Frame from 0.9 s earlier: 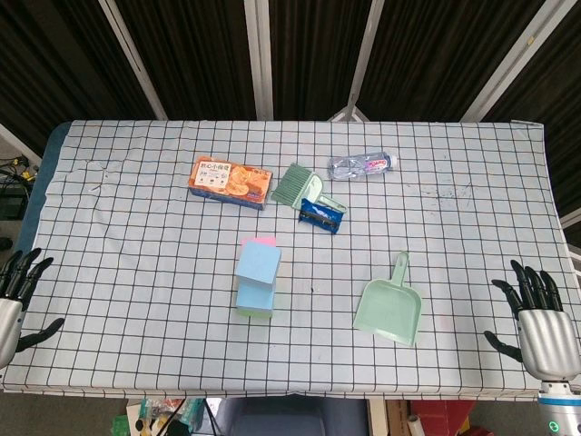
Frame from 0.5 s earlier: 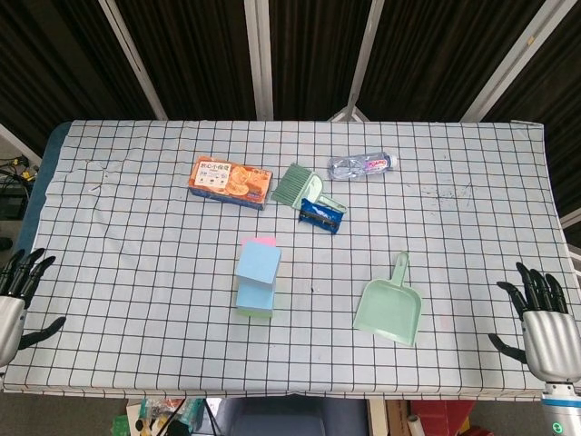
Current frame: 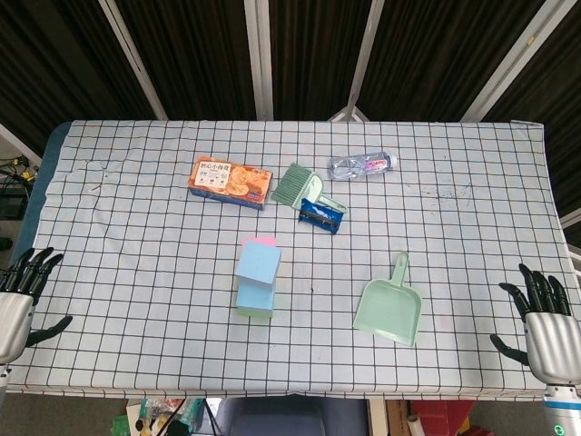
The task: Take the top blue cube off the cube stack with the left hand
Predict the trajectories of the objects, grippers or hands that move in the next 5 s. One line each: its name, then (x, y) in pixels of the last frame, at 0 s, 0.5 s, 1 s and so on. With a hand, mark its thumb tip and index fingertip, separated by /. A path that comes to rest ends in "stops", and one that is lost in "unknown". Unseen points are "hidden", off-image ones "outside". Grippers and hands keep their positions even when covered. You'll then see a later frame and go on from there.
light blue cube: (259, 265) (259, 265) (259, 265) (259, 265) (259, 265) (260, 265) (262, 261) (264, 259) (257, 286) (245, 325) (232, 325)
left robot hand: (71, 318)/(62, 256) (68, 299)/(65, 232) (131, 289)/(144, 221) (188, 286)/(210, 220) (226, 290)/(250, 226) (245, 286)/(267, 226) (252, 277)/(271, 228) (255, 274)/(273, 235) (246, 301)/(268, 261) (230, 339)/(259, 299) (217, 338)/(245, 300)
right robot hand: (491, 336)/(500, 284) (485, 338)/(492, 286) (483, 339)/(489, 287) (483, 339)/(490, 286) (486, 339)/(494, 287) (488, 339)/(496, 287) (488, 339)/(497, 287) (488, 338)/(497, 287) (487, 337)/(496, 286) (484, 336)/(492, 285) (481, 335)/(489, 285)

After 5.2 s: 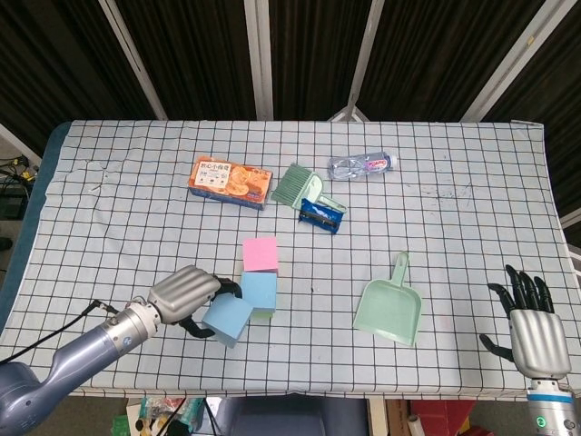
light blue cube: (228, 320) (224, 268) (155, 195) (154, 253) (125, 261) (155, 269) stops
light blue cube: (258, 292) (262, 248) (239, 220) (238, 223) (238, 223) (238, 223) (238, 223) (238, 223) (238, 226) (208, 220) (157, 203)
pink cube: (260, 256) (274, 215) (287, 185) stops
green cube: (257, 298) (255, 282) stops
yellow cube: hidden (267, 233) (275, 221) stops
left robot hand: (213, 332)/(241, 296) (212, 283)/(233, 247) (146, 214)/(163, 178) (146, 273)/(160, 231) (115, 280)/(125, 238) (140, 278)/(153, 217) (181, 246)/(192, 182) (209, 239)/(220, 181) (235, 244)/(247, 196) (215, 238)/(226, 196) (169, 226)/(180, 174)
right robot hand: (480, 335)/(488, 285) (479, 337)/(487, 286) (478, 338)/(485, 286) (479, 337)/(486, 286) (477, 337)/(485, 286) (477, 338)/(483, 287) (478, 336)/(486, 285) (485, 334)/(495, 283) (489, 332)/(500, 282) (489, 333)/(500, 283) (484, 335)/(495, 284)

